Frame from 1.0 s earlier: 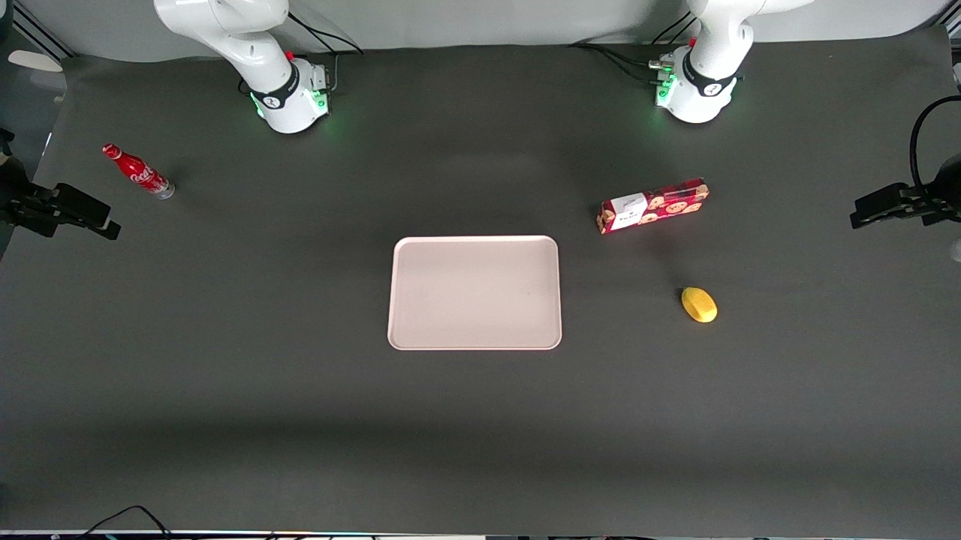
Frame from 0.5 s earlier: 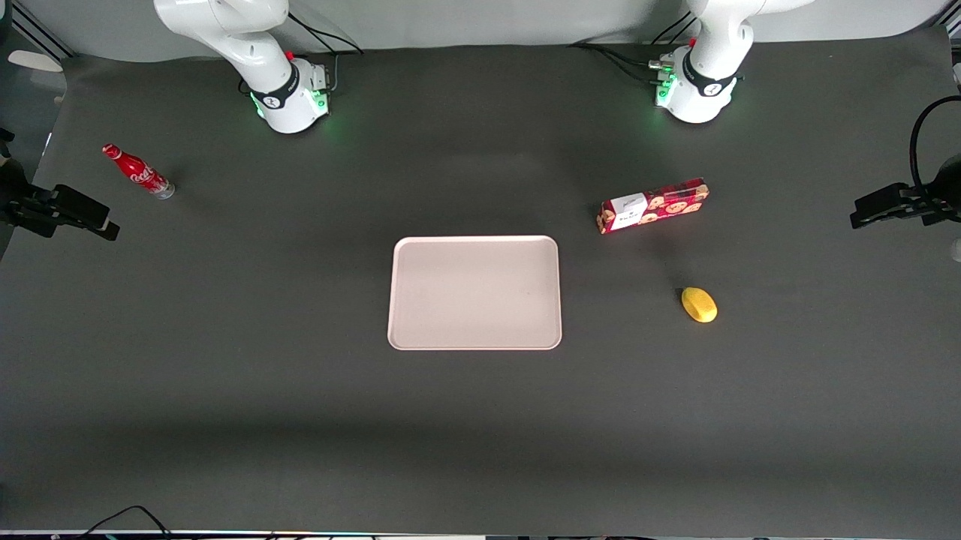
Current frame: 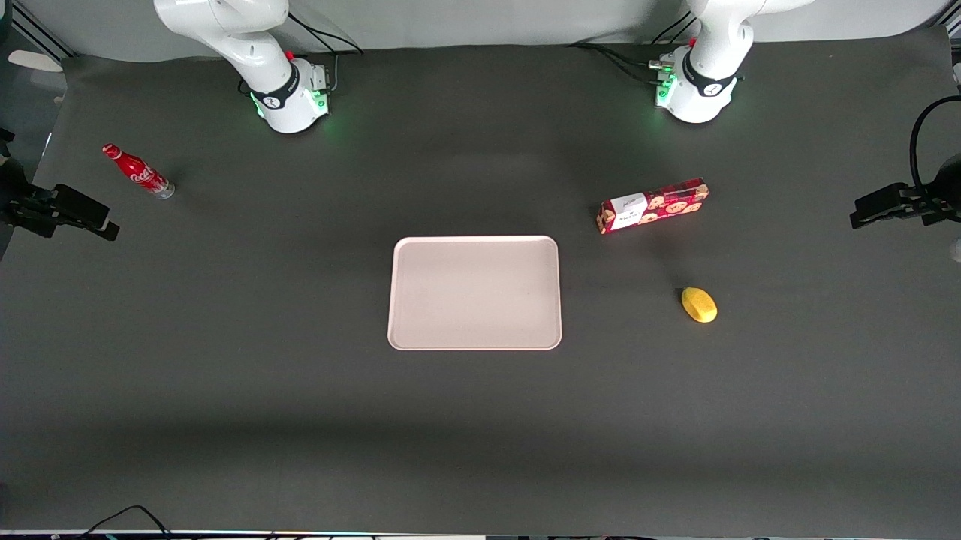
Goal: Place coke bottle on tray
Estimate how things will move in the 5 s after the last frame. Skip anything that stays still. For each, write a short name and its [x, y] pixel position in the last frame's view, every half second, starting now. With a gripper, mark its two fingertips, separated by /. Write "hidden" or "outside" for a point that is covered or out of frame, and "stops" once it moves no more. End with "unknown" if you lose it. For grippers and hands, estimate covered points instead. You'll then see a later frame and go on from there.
gripper: [59, 232]/[116, 234] [48, 230]/[106, 235] [40, 224]/[99, 229] [39, 203]/[98, 208] outside/[43, 173] [37, 163]/[80, 162] [87, 163]/[123, 162] [87, 147]/[120, 147] [93, 151]/[123, 150] [100, 154]/[122, 153] [105, 154]/[117, 153]

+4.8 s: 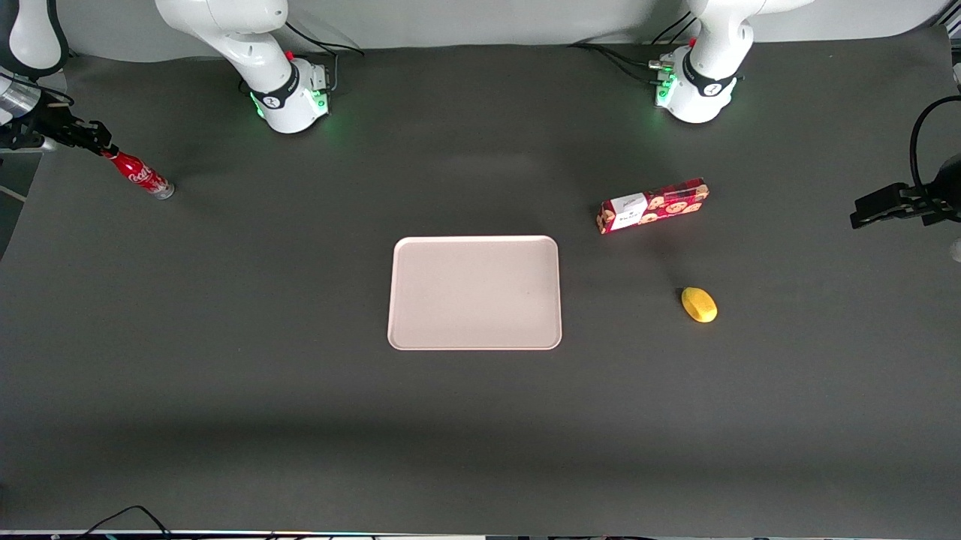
red coke bottle: [141, 174] [113, 175] [94, 172] [175, 188] [315, 235] [380, 267] [392, 278] [402, 288] stops
gripper: [105, 153]/[116, 153] [93, 152]/[106, 151] [39, 145]/[56, 143] [118, 153]/[138, 151] [290, 208]/[308, 209] [380, 266]/[395, 271] [387, 269]/[402, 274] [387, 272]/[407, 279] [360, 264]/[402, 281] [264, 236]/[320, 247] [64, 210]/[129, 214]

